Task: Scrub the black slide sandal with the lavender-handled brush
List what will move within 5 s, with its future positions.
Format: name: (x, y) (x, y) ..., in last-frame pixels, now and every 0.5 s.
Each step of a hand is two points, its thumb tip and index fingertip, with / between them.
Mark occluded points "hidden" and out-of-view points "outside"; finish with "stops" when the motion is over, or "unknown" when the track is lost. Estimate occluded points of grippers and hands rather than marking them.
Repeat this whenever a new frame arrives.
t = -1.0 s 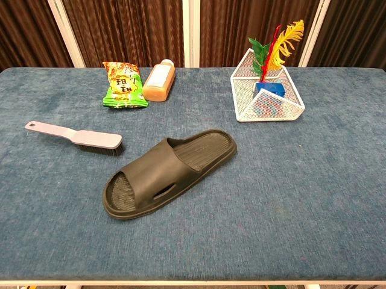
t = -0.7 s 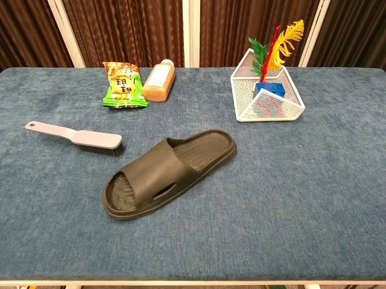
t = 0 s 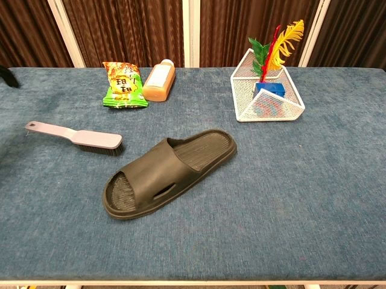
lavender-handled brush: (80, 138) (80, 138) (80, 138) (79, 138) (76, 140) (75, 137) (80, 132) (81, 97) (89, 114) (104, 140) (111, 166)
left robot hand: (0, 114)/(19, 87) (33, 141)/(60, 120) (37, 152)/(61, 129) (42, 159)/(58, 142) (47, 163)/(55, 147) (55, 152)/(54, 142) (61, 142)/(59, 141) (58, 114)/(61, 114) (62, 132)/(64, 129) (75, 152)/(77, 149) (81, 175)/(83, 172)
right robot hand: outside outside outside outside outside outside outside outside (310, 143)/(255, 92) (239, 164)/(192, 130) (223, 166)/(188, 136)

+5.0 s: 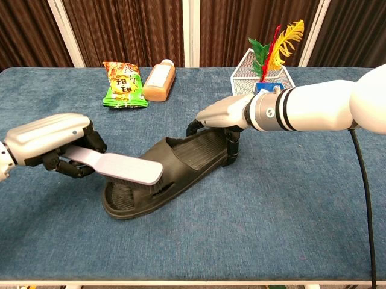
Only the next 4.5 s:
lavender-handled brush: (111, 166) (107, 164) (106, 143) (109, 157) (107, 141) (109, 145) (101, 130) (84, 125) (89, 139) (96, 143)
black slide sandal: (166, 172) (163, 170) (162, 170) (157, 168) (157, 170) (157, 169) (160, 172) (164, 177) stops
left robot hand: (81, 175)/(83, 172) (86, 166)/(89, 158) (86, 144)/(90, 140) (86, 155)/(90, 151) (86, 140)/(90, 135) (85, 144)/(89, 139) (78, 131)/(82, 126) (59, 124)/(63, 117) (54, 131)/(65, 106) (28, 137)/(45, 83)
right robot hand: (223, 166)/(188, 136) (220, 162)/(186, 133) (218, 163)/(185, 134) (213, 162)/(180, 132) (214, 164)/(181, 134) (214, 164)/(181, 134) (217, 166)/(182, 134) (230, 159)/(187, 122) (282, 117)/(237, 69) (369, 93)/(326, 28)

